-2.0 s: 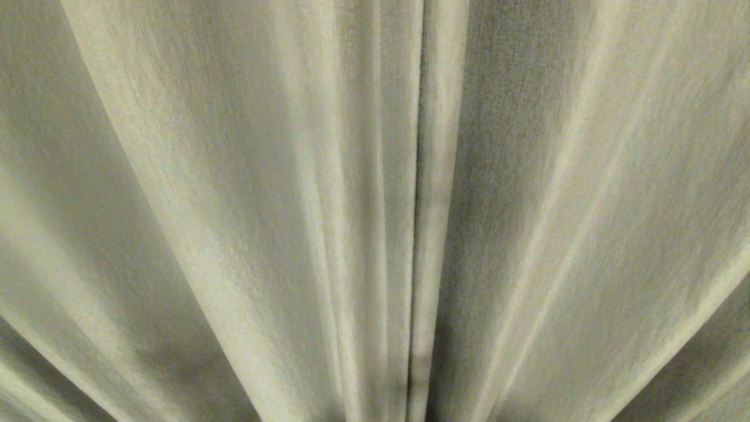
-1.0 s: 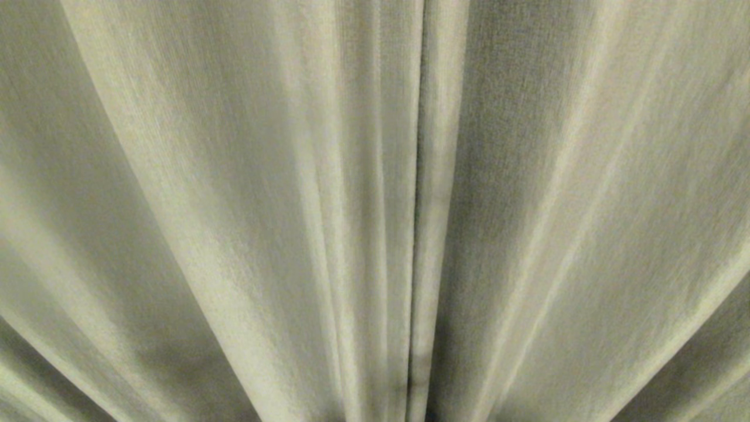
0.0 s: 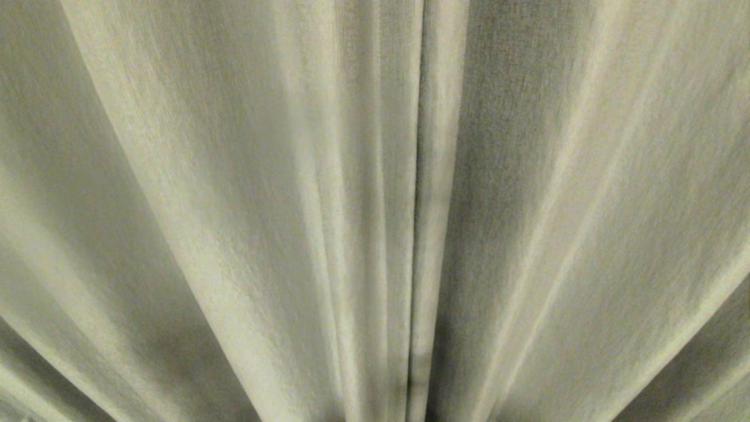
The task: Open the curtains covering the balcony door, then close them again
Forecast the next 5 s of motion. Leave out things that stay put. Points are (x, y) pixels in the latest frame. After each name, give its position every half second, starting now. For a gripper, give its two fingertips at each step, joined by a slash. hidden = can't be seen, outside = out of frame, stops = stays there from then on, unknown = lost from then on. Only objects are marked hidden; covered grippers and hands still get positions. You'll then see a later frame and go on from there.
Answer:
beige curtain panel: (209, 209) (209, 209) (209, 209) (209, 209) (209, 209) (207, 209) (204, 209) (201, 210) (202, 210) (197, 209) (156, 215)
beige curtain panel: (582, 211) (582, 211) (582, 211) (582, 211) (582, 211) (581, 211) (578, 211) (575, 211) (575, 211) (573, 211) (551, 209)
left gripper: outside outside (27, 279)/(25, 230) (90, 206)/(75, 168) (158, 120)/(101, 101) (203, 85)/(141, 74) (239, 77)/(203, 66) (275, 69)/(265, 59) (250, 47)/(243, 42) (176, 16)/(169, 13) (79, 12)/(73, 7)

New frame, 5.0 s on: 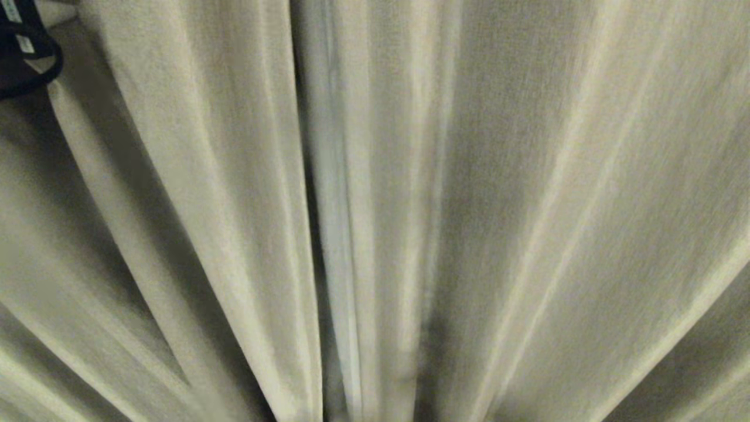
beige curtain panel: (156, 215) (128, 220) (102, 226) (88, 230) (75, 234) (70, 235) (76, 232) (85, 230) (101, 226) (114, 214) (98, 224)

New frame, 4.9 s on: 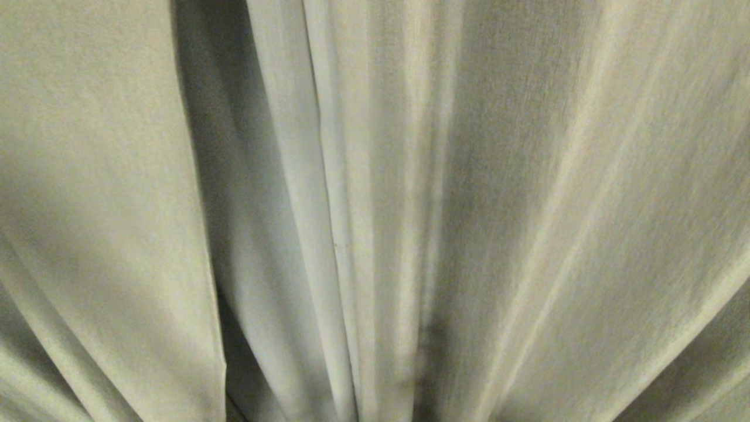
beige curtain panel: (103, 220) (86, 236) (167, 219) (229, 206) (218, 207) (195, 210) (189, 211) (197, 210) stops
beige curtain panel: (547, 207) (547, 207) (570, 212) (590, 215) (586, 215) (568, 212) (564, 211) (571, 211) stops

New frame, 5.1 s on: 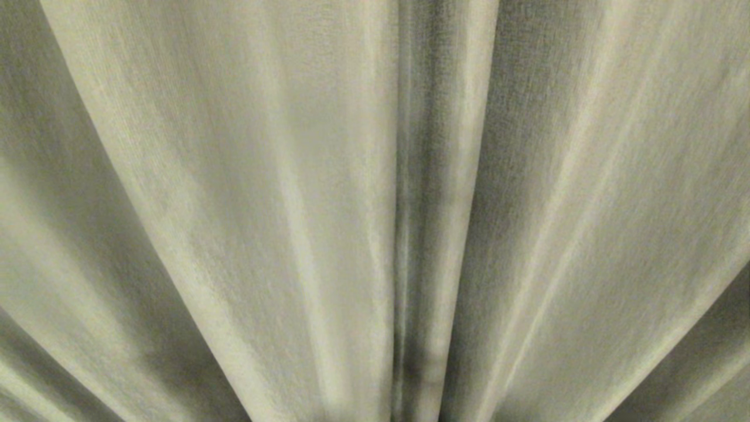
beige curtain panel: (198, 211) (197, 211) (196, 211) (196, 211) (196, 211) (199, 211) (202, 210) (201, 210) (188, 213) (143, 227) (108, 243)
beige curtain panel: (572, 211) (571, 211) (570, 211) (570, 211) (570, 211) (582, 212) (595, 213) (609, 215) (629, 224) (623, 226) (615, 229)

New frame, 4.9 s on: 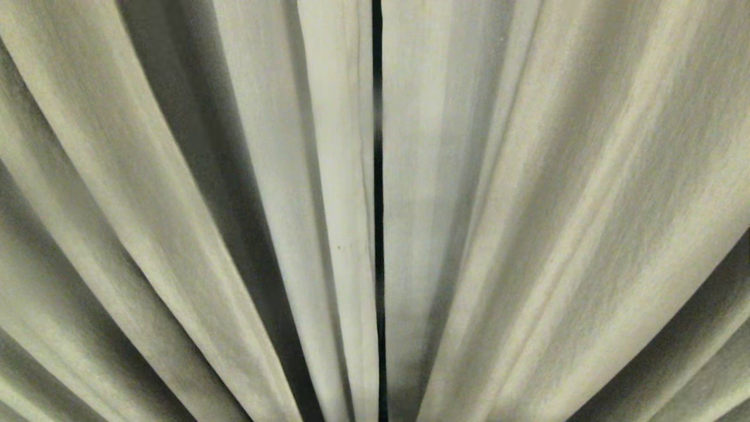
beige curtain panel: (111, 240) (90, 260) (76, 293) (64, 329) (57, 352) (52, 367) (44, 379) (39, 386) (33, 392) (29, 396) (26, 398)
beige curtain panel: (612, 227) (635, 242) (671, 291) (684, 333) (696, 361) (717, 390) (730, 404) (727, 402) (727, 402) hidden hidden
right gripper: outside outside outside (734, 355)/(729, 365) (730, 389)/(725, 400) outside outside outside outside outside outside

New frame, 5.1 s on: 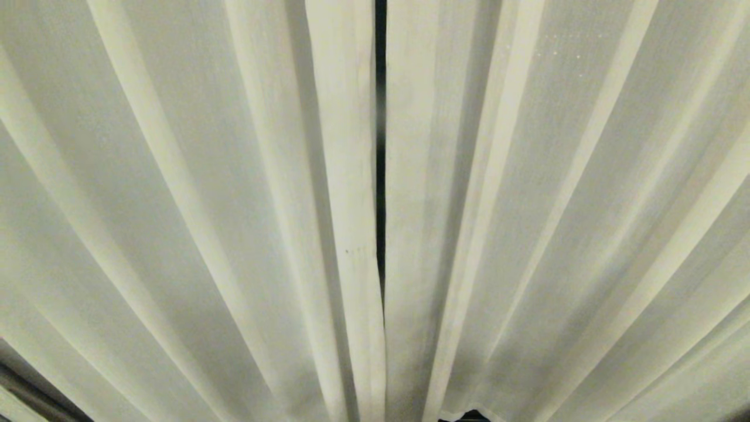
left gripper: outside outside outside outside outside outside outside outside (294, 86)/(240, 73) (339, 70)/(301, 57) (375, 60)/(353, 46)

